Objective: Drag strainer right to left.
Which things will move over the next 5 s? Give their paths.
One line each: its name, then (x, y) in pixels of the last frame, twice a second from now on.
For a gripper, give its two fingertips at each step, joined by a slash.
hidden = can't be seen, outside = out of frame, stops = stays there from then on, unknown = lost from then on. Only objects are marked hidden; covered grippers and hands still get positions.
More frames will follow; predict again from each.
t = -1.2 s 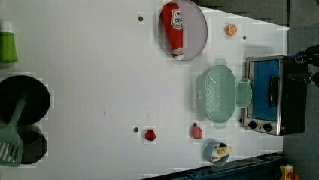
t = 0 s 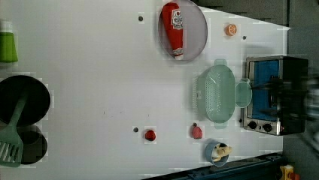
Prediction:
green oval strainer: (217, 94) (217, 94) (217, 94) (214, 94) (202, 95) (189, 97) (175, 99) (161, 99) (146, 96) (134, 95) (127, 96)
black robot gripper: (251, 88)/(258, 110) (212, 94)/(217, 114) (206, 86)/(208, 106) (203, 88)/(204, 110) (192, 89)/(193, 111) (177, 91)/(178, 113) (160, 92)/(161, 115) (146, 88)/(146, 112) (129, 86)/(127, 111) (115, 84)/(115, 110) (108, 90)/(111, 116)

